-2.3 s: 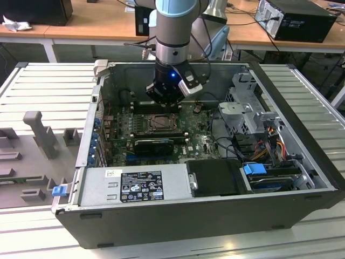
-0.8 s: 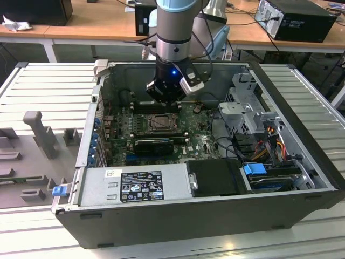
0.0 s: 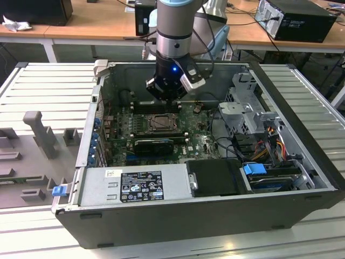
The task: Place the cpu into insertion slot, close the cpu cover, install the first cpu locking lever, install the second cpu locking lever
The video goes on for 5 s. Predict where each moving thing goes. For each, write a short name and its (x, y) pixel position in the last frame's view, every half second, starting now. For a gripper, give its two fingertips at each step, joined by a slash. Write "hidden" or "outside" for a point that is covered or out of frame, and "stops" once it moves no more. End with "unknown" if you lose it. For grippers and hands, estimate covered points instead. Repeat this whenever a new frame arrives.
gripper: (168, 110)/(168, 110) (169, 111)/(168, 111) (169, 113)/(169, 113) (169, 115)/(169, 115) (169, 119)/(169, 119) (169, 122)/(169, 122) (169, 124)/(169, 124) (165, 125)/(164, 125) (159, 126)/(159, 126) (159, 127)/(158, 127) (156, 127)/(156, 127)

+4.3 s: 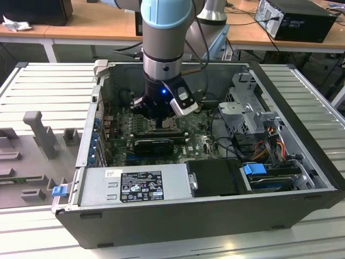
gripper: (159, 127)/(159, 127) (157, 127)/(157, 127) (155, 128)/(155, 128) (154, 128)/(153, 128) (152, 129)/(152, 129) (152, 132)/(151, 132) (149, 133)/(149, 133) stops

